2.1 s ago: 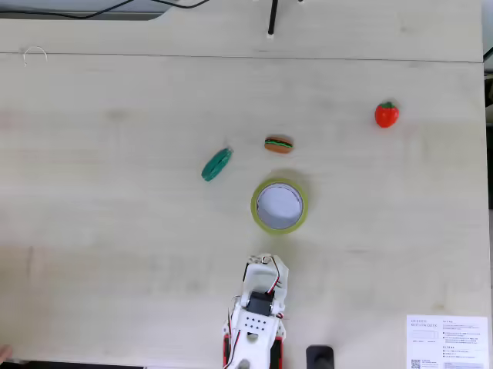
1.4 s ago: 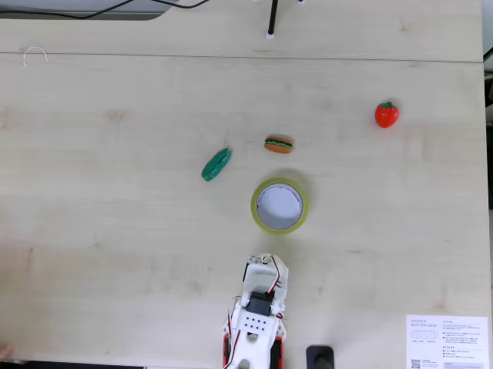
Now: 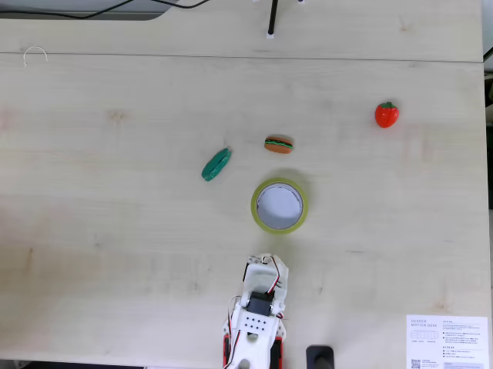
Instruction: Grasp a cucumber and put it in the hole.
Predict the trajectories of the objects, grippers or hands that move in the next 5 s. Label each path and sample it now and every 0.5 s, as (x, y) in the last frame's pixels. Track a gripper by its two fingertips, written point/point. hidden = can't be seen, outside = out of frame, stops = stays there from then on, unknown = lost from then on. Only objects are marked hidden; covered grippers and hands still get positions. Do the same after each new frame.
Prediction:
gripper: (276, 258)/(276, 258) (276, 258)/(276, 258) (278, 252)/(278, 252) (282, 240)/(282, 240) (270, 217)/(269, 216) (248, 180)/(244, 180) (243, 177)/(232, 172) (236, 181)/(216, 169) (235, 175)/(213, 159) (236, 176)/(213, 159) (236, 178)/(217, 164)

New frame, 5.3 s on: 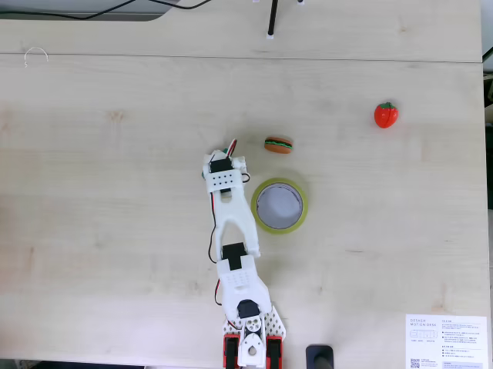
green toy cucumber: (216, 165) (216, 165) (217, 165) (220, 176) (222, 183) (222, 184) hidden hidden (293, 183) hidden hidden
gripper: (232, 180)/(213, 167) (228, 177)/(213, 167) (225, 177)/(215, 172) (223, 181)/(218, 178) (224, 187)/(220, 185) (223, 184)/(219, 182) (252, 161)/(248, 158) (294, 175)/(291, 171) (296, 184)/(293, 179) (296, 185)/(269, 148) (294, 191)/(268, 155)

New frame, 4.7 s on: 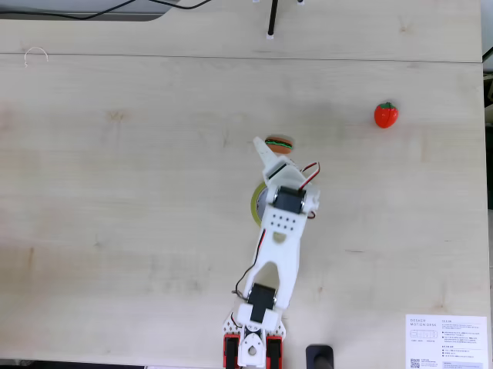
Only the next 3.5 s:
gripper: (296, 185)/(269, 148) (291, 204)/(266, 171) (277, 237)/(257, 213) (274, 250)/(260, 237) (274, 247)/(262, 239) (276, 241)/(266, 236) (275, 247)/(268, 245) (273, 256)/(273, 256)

